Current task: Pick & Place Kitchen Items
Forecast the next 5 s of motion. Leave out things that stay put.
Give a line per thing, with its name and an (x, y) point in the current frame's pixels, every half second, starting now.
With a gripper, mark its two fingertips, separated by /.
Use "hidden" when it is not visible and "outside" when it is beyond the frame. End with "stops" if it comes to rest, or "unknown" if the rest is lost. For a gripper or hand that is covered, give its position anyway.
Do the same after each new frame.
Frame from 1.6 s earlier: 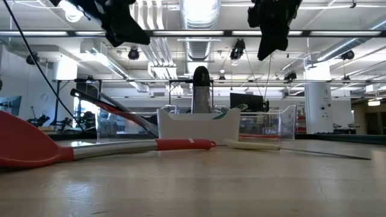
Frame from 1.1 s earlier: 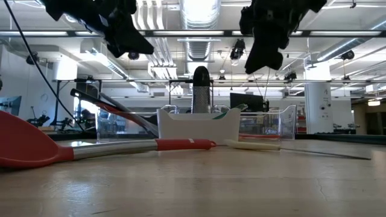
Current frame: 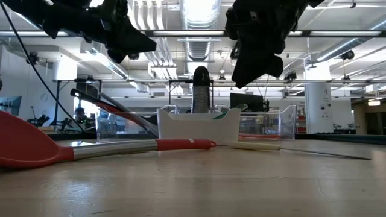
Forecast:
knife with cream handle: (285, 149) (285, 149) (285, 149) (285, 149) (284, 140) (280, 97) (276, 53) (267, 22) (251, 10) (251, 8) (250, 7)
robot's left gripper: (155, 48)/(156, 45) (155, 48)/(156, 45) (156, 46)/(156, 44) (156, 46)/(156, 44) (156, 47)/(156, 44) (156, 47)/(156, 44) (155, 47)/(156, 45) (162, 13)/(160, 10) outside outside outside
robot's right gripper: (232, 81)/(236, 87) (234, 94)/(238, 97) (227, 119)/(235, 121) (224, 141)/(232, 142) (228, 152)/(233, 152) (227, 128)/(230, 129) (227, 41)/(230, 44) outside outside outside outside

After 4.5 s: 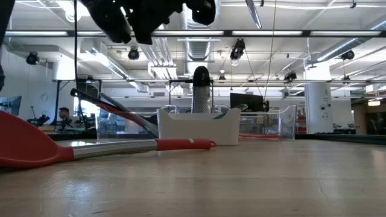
knife with cream handle: (251, 8) (250, 7) (249, 5) (251, 3) hidden (276, 2) (268, 4) (266, 5) (263, 6) (260, 8) (239, 17)

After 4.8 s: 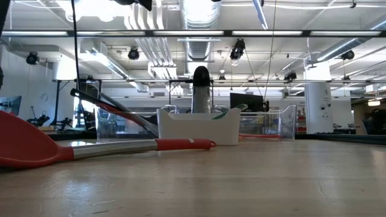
knife with cream handle: (258, 8) (210, 29) (203, 61) (207, 90) (209, 99) (216, 113) (218, 115) stops
robot's left gripper: outside (230, 3)/(229, 1) (213, 60)/(213, 59) (210, 99)/(210, 100) (208, 113)/(207, 113) (215, 113)/(212, 114) (185, 83)/(181, 79) (147, 52)/(144, 42) (156, 88)/(153, 77) (167, 117)/(166, 110) (183, 148)/(191, 148)

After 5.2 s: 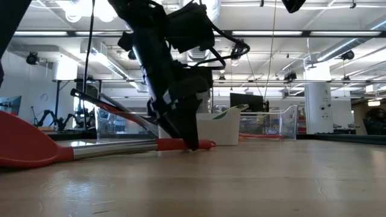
red spoon with steel shaft: (78, 149) (84, 120) (100, 83) (129, 51) (144, 53) (142, 68) (141, 88) (148, 105) stops
robot's left gripper: (179, 165)/(187, 168) (188, 155)/(190, 157) (190, 28)/(190, 24) outside outside (122, 10)/(124, 8) (119, 44)/(122, 41) (132, 62)/(135, 60) (138, 72)/(141, 70) (140, 84)/(149, 81) (130, 68)/(139, 63)
robot's right gripper: outside outside outside outside outside outside outside outside outside outside outside/(245, 2)

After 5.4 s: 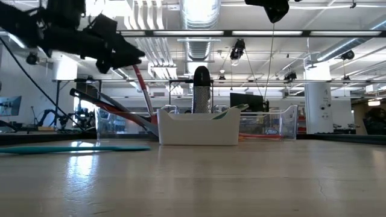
teal silicone spatula: (70, 149) (70, 149) (70, 149) (70, 149) (70, 149) (70, 149) (76, 142) (92, 127) (132, 77) (182, 18) (211, 11)
robot's left gripper: (141, 57)/(145, 51) (106, 60)/(103, 51) (90, 77)/(76, 73) (117, 106)/(101, 107) (133, 130)/(121, 130) (138, 150)/(123, 154) (129, 166)/(120, 170) (127, 161)/(126, 162) (174, 50)/(174, 50) outside outside
robot's right gripper: outside/(245, 2) outside/(245, 2) outside outside outside outside outside outside outside outside outside

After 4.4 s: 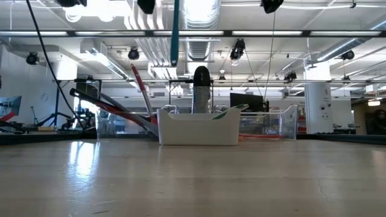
teal silicone spatula: (176, 19) (205, 12) (229, 9) (234, 8) (238, 8) (245, 8) (249, 45) (247, 77) (250, 104) (250, 119) (251, 128)
robot's left gripper: outside outside outside outside outside (172, 10)/(181, 11) (166, 30)/(174, 30) (173, 26)/(177, 21) (168, 10)/(167, 2) stops
robot's right gripper: outside outside outside/(226, 1) outside (239, 10)/(239, 11) (251, 23)/(251, 23) (261, 54)/(261, 54) (259, 80)/(259, 80) (262, 107)/(262, 107) (262, 124)/(262, 124) (262, 133)/(262, 133)

